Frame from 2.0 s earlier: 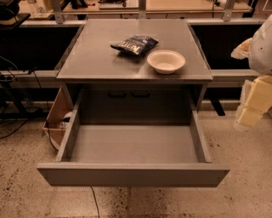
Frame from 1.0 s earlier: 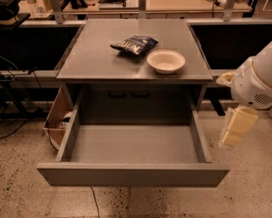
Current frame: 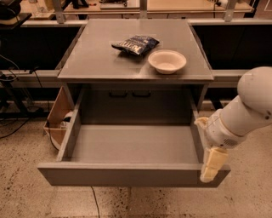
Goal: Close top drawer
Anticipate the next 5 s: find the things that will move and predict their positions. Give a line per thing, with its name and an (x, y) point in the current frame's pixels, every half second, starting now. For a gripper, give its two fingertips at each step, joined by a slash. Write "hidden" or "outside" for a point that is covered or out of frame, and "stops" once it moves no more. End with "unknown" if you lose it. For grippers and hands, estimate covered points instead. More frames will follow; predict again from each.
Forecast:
grey top drawer: (134, 137) (134, 137) (134, 136) (134, 132) (134, 125) stops
robot gripper with yellow fingers: (195, 123)/(204, 181) (188, 132)/(197, 187) (177, 136)/(185, 180) (168, 139)/(175, 169) (167, 137)/(168, 155) (164, 119)/(171, 160) (173, 113)/(180, 166) (178, 126)/(180, 162) (176, 137)/(177, 152) (178, 145)/(178, 148) (183, 149)/(183, 153)

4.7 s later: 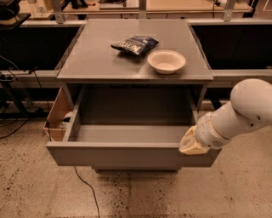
grey top drawer: (134, 124) (134, 124) (134, 122) (134, 119) (134, 115) (134, 110) (134, 107) (135, 104) (135, 103) (134, 102) (134, 100)
robot gripper with yellow fingers: (180, 146)/(180, 150) (185, 151)/(185, 154) (187, 151)/(187, 154) (185, 148)/(185, 151) (177, 141)/(176, 144) (165, 133)/(165, 136) (155, 126)/(155, 129) (149, 122)/(149, 124) (145, 119)/(145, 121) (142, 116)/(141, 118) (139, 113)/(139, 116)

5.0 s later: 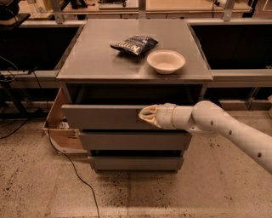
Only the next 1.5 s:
robot gripper with yellow fingers: (139, 113)/(139, 116) (135, 110)/(135, 113) (132, 109)/(132, 111) (131, 108)/(131, 110)

